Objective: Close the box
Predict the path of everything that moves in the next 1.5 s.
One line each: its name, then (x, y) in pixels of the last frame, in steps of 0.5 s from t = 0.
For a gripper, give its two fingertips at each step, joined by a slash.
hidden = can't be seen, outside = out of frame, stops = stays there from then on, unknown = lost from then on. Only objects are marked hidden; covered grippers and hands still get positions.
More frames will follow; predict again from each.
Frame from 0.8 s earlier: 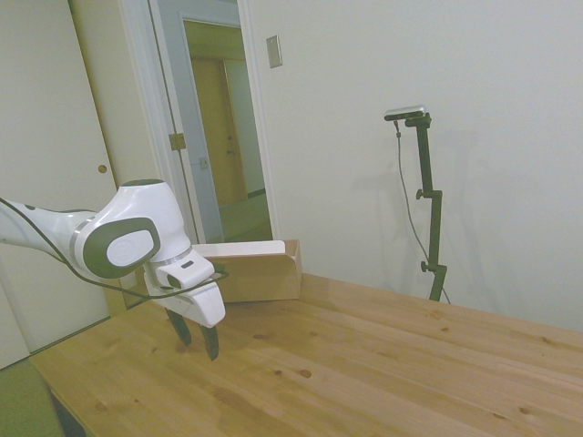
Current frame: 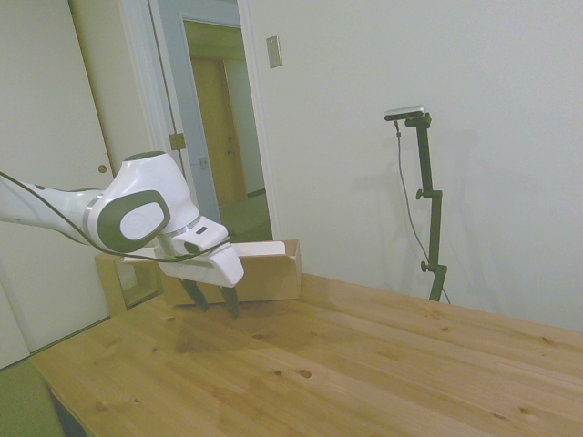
brown cardboard box: (222, 271) (222, 271) (221, 259) (229, 250)
gripper: (235, 315)/(208, 308) (249, 279)/(220, 279) (247, 240)/(221, 245) (262, 226)/(239, 233)

